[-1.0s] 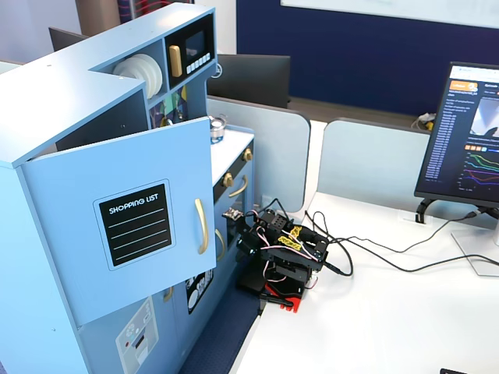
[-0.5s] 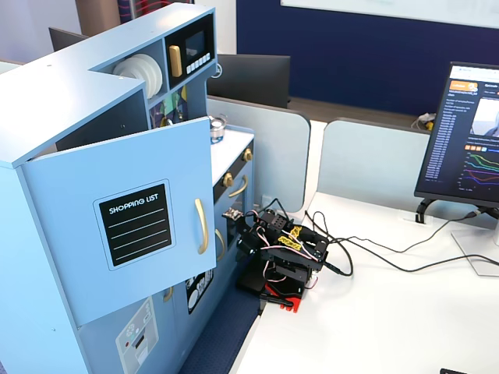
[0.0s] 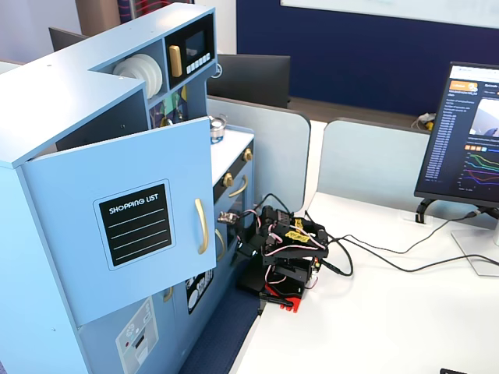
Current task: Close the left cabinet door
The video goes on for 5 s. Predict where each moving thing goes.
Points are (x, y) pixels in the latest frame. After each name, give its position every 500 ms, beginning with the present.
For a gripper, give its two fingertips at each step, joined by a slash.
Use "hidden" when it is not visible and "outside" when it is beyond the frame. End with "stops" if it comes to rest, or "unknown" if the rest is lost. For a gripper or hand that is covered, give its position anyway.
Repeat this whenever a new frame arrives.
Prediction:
blue cabinet door with shopping list sticker: (127, 218) (127, 218) (127, 218) (127, 218) (124, 216) (117, 211) (106, 206) (97, 203) stops
black robot gripper: (230, 264)/(234, 266) (216, 244)/(219, 254) (220, 231)/(228, 241) (215, 237)/(225, 245) (206, 237)/(214, 245) (193, 220)/(197, 231) (174, 202)/(176, 213) (161, 199)/(160, 208) (173, 200)/(174, 209) (206, 219)/(209, 225) (230, 252)/(234, 256)

